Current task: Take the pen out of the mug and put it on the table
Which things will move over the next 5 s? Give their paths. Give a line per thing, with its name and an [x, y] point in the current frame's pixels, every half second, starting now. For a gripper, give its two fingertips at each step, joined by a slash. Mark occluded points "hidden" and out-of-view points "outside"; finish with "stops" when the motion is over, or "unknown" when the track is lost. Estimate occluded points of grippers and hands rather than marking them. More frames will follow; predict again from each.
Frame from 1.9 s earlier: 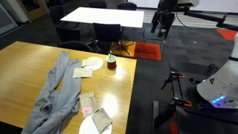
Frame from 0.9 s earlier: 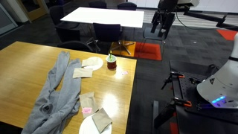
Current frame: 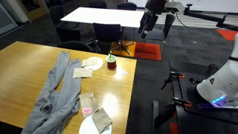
gripper: [139, 33]/[142, 38] [126, 35]/[124, 41] [119, 38]/[112, 43] [117, 39]/[107, 44] [115, 41]/[105, 45] [114, 45]/[103, 48] [115, 47]/[105, 50] [117, 48]/[107, 50] [116, 49]/[107, 52] [116, 50]/[107, 53] [114, 51]/[107, 53]

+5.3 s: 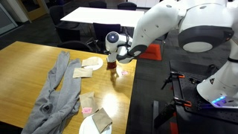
yellow-green pen: hidden hidden [110, 54] [108, 49] [106, 51] [112, 58] [119, 65] [122, 71] [118, 77] [116, 79] [115, 81]
gripper: [113, 52]/[109, 53] [110, 52]/[109, 52] [108, 46]/[106, 46] [105, 40]/[103, 40] [100, 42]/[99, 43] [103, 59]/[102, 60] [111, 61]/[111, 62] [112, 69]/[112, 70] [109, 75]/[109, 77] [107, 79]/[107, 81] [107, 81]/[107, 83]

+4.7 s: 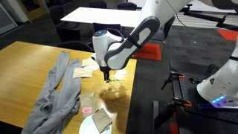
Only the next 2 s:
gripper: [107, 80]/[108, 82] [106, 81]/[106, 83] [106, 83]/[106, 85] [105, 81]/[105, 86] [100, 72]/[100, 82]

